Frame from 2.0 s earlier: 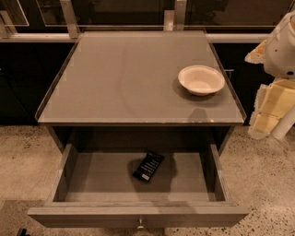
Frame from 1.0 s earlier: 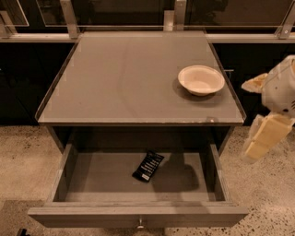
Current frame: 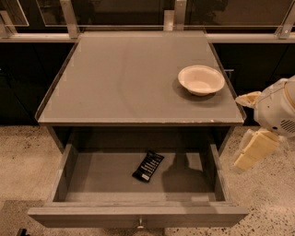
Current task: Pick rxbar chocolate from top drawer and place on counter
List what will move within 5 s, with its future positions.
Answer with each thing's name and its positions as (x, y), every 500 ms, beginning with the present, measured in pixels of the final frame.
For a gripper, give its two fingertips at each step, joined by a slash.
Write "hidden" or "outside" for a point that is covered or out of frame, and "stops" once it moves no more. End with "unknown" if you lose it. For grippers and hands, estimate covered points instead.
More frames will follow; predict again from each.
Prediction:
robot gripper with yellow fingers: (234, 171)/(236, 100) (211, 185)/(217, 121) (189, 199)/(199, 142) (185, 197)/(198, 141) (175, 191)/(196, 137) (176, 191)/(198, 139) (161, 186)/(183, 138) (160, 186)/(183, 138) (159, 186)/(183, 139) (143, 183)/(170, 136) (136, 186)/(162, 137)

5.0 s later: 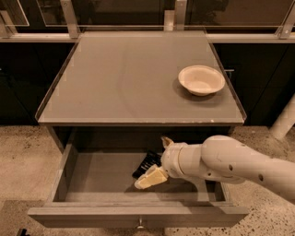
black rxbar chocolate bar: (148, 166) (148, 166) (148, 166) (148, 166) (148, 166) (147, 166) (146, 168) (145, 172) stops
robot gripper with yellow fingers: (136, 186)/(162, 137) (136, 186)/(162, 138) (135, 187)/(161, 140) (132, 189)/(157, 144) (130, 191)/(155, 147) (130, 192)/(154, 150) (130, 191)/(153, 153) (129, 186)/(147, 156) (130, 183)/(143, 159) stops

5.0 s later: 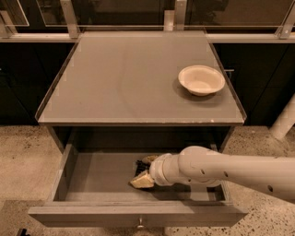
black rxbar chocolate bar: (144, 174) (148, 165) (163, 154) (181, 145) (190, 145) (189, 139) (187, 129) (177, 112) (169, 103) (163, 100) (156, 96)
robot gripper with yellow fingers: (130, 183)/(142, 160) (134, 173)/(146, 151) (149, 161)/(160, 139) (166, 153)/(176, 130) (176, 152)/(184, 129) (175, 147)/(182, 122) (173, 139)/(181, 110) (165, 122)/(170, 95) (159, 113)/(161, 88) (153, 109)/(155, 85) (147, 104)/(148, 83)

